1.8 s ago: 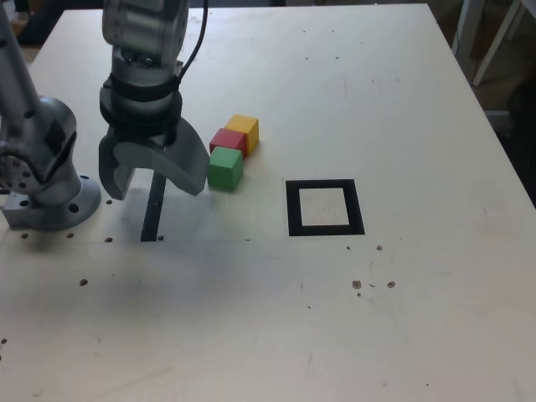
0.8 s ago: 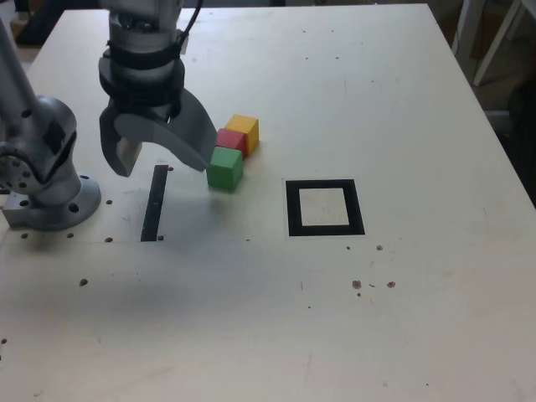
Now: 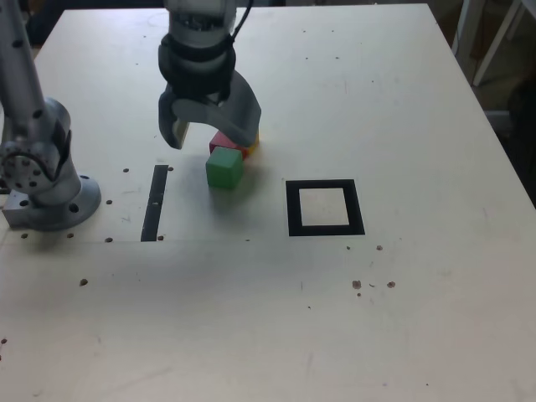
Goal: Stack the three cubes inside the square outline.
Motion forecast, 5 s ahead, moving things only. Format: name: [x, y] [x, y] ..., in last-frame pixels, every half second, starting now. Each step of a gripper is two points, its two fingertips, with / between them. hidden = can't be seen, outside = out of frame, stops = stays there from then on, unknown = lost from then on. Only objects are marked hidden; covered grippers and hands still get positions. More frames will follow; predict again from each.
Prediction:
green cube: [224, 168] [223, 168] [222, 169] [221, 168] [229, 164] [255, 170] [291, 190] [315, 210] [320, 220] [325, 221] [328, 222]
red cube: [228, 147] [227, 148] [226, 148] [225, 148] [233, 143] [258, 148] [292, 167] [315, 186] [320, 195] [325, 196] [327, 198]
gripper: [250, 153]/[186, 137] [259, 165]/[207, 151] [235, 160]/[212, 155] [236, 160]/[214, 155] [249, 154]/[226, 148] [270, 155]/[245, 148] [311, 180]/[285, 176] [328, 202]/[303, 199] [325, 206]/[300, 204] [331, 207]/[306, 205] [379, 205]/[308, 202]

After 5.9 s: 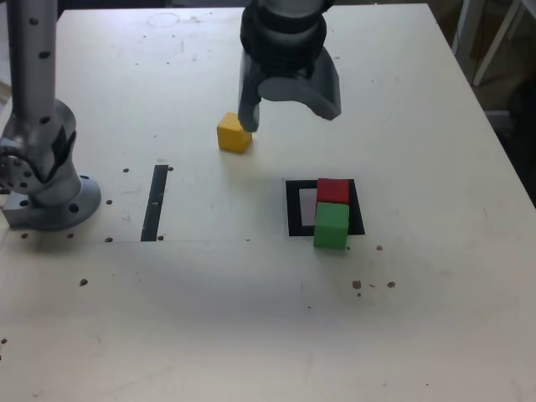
yellow cube: [234, 132] [234, 132] [234, 132] [234, 132] [235, 132] [249, 134] [273, 137] [296, 141] [317, 160] [327, 170] [330, 172]
gripper: [329, 124]/[257, 116] [271, 126]/[206, 100] [261, 139]/[202, 114] [261, 150]/[212, 127] [241, 147]/[220, 137] [239, 145]/[219, 137] [263, 138]/[240, 129] [308, 157]/[283, 150] [327, 176]/[301, 169] [337, 185]/[311, 179] [386, 195]/[314, 177]

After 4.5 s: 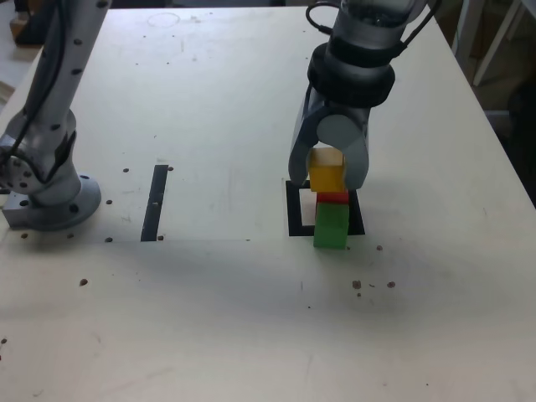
green cube: [332, 225] [332, 225] [332, 225] [332, 225] [332, 225] [332, 225] [331, 226] [329, 227] [326, 228] [324, 197] [329, 147]
yellow cube: [327, 170] [330, 172] [333, 174] [337, 176] hidden hidden hidden hidden hidden hidden [337, 176]
gripper: [337, 185]/[311, 179] [386, 195]/[314, 177] [386, 195]/[312, 176] [385, 180]/[304, 164] [369, 232]/[290, 214] [364, 272]/[293, 252] [346, 267]/[295, 252] [332, 261]/[306, 254] [337, 267]/[312, 260] [315, 232]/[288, 224] [338, 184]/[310, 175]

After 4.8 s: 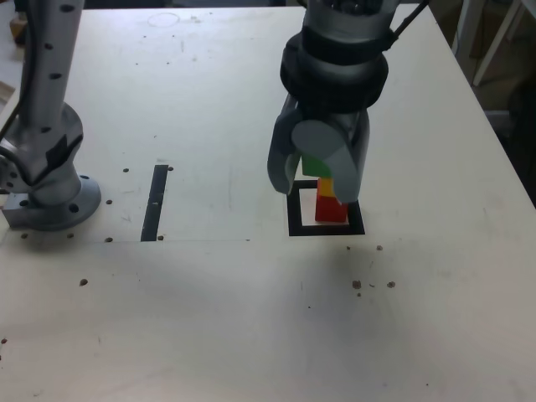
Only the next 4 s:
green cube: [322, 154] [338, 136] [346, 144] [347, 149] stops
gripper: [327, 194]/[299, 186] [344, 171]/[318, 162] [351, 182]/[326, 173] [393, 200]/[316, 170] [381, 156]/[299, 135] [266, 141]/[188, 125] [196, 188]/[121, 176] [192, 203]/[117, 191] [196, 207]/[123, 195]

